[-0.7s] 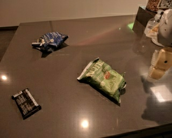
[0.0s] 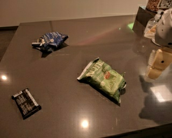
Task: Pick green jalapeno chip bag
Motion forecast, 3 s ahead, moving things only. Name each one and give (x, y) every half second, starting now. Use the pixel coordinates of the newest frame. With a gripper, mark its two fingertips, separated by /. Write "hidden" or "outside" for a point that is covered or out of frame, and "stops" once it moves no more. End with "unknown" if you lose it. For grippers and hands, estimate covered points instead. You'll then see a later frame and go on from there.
green jalapeno chip bag: (103, 79) (103, 79) (103, 79) (103, 79) (103, 79) (104, 74) (105, 69)
robot gripper: (148, 80)/(145, 36) (136, 82)/(134, 40) (124, 86)/(123, 46) (114, 91)/(114, 54) (106, 95)/(107, 63) (107, 86)/(108, 65) (107, 76)/(108, 67)

